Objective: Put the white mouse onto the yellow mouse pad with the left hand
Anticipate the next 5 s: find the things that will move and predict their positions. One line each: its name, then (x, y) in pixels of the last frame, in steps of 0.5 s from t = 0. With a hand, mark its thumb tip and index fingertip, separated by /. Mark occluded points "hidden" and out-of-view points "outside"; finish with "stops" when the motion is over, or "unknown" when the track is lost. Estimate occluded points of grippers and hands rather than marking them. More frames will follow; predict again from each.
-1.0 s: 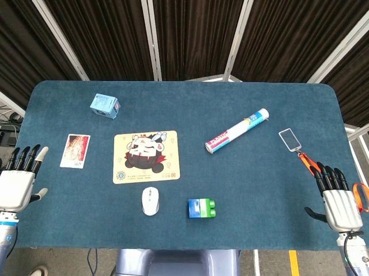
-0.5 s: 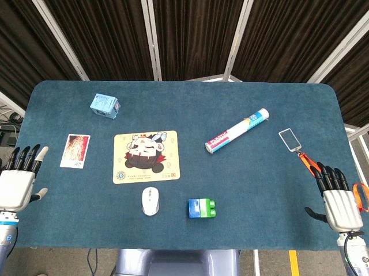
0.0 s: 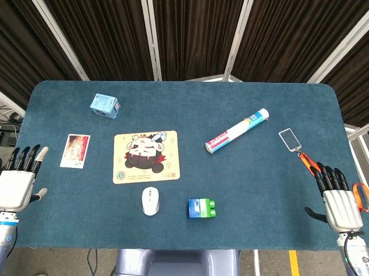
left robot hand: (46, 189)/(47, 148) (58, 188)/(69, 150) (105, 190)/(122, 171) (142, 200)/(157, 192) (151, 206)/(165, 198) (153, 209)/(167, 203) (152, 206)/(165, 200) (144, 183)/(157, 175) (151, 170)/(163, 163) (149, 164)/(161, 156) (149, 165)/(162, 156)

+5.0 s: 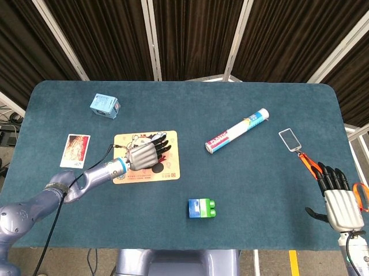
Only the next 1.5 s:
left robot hand: (149, 164)/(161, 156) (148, 166)/(165, 154) (110, 166)/(128, 142) (69, 174)/(78, 140)

